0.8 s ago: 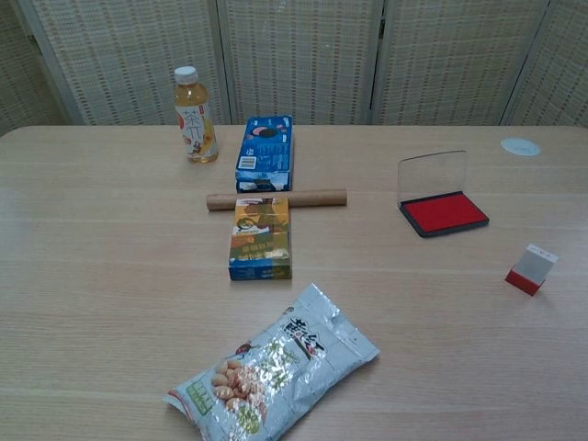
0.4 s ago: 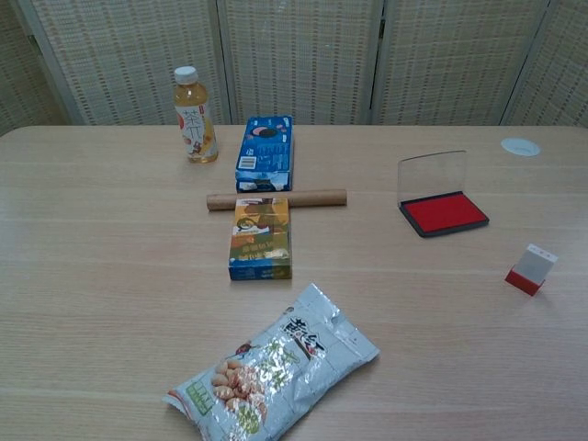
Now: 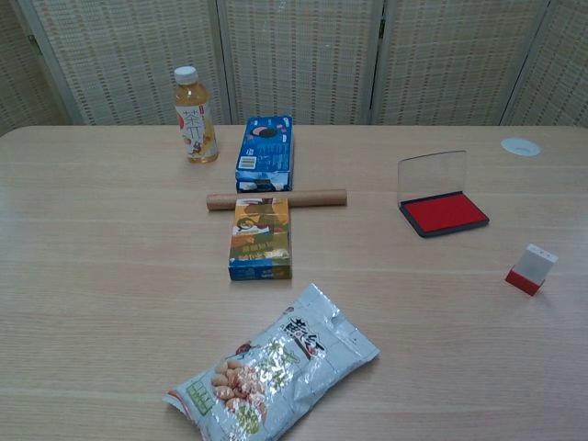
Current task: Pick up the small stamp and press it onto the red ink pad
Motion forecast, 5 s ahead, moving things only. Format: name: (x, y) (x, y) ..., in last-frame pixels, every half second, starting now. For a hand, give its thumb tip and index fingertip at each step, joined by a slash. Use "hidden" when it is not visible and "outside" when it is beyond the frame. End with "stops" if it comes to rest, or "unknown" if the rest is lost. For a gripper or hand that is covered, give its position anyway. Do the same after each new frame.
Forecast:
small white and red stamp: (531, 269) (531, 269) (531, 269) (531, 269) (531, 269) (531, 269) (531, 269) (530, 269) (524, 261) (510, 238) (481, 209)
five-fingered robot hand: outside (586, 257)/(564, 217) (577, 265)/(539, 226) (566, 272)/(514, 236) (560, 270)/(514, 241) (552, 272)/(512, 246) (553, 271)/(516, 248) (551, 271)/(519, 250) (544, 263)/(519, 245) (527, 239)/(507, 221) (494, 208)/(479, 192)

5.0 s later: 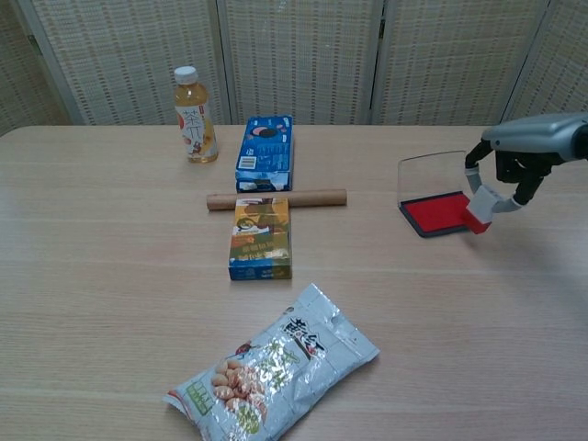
small white and red stamp: (481, 209) (447, 188) (443, 193) (441, 197) (442, 191) (471, 214) (479, 237) (480, 244) stops
five-fingered robot hand: (494, 208)/(479, 192) (457, 186)/(445, 172) (453, 191)/(440, 178) (450, 195)/(436, 182) (451, 190)/(438, 175) (483, 212)/(465, 196) (492, 235)/(473, 220) (492, 242)/(474, 227) (500, 247)/(459, 215) (523, 235)/(460, 174) outside

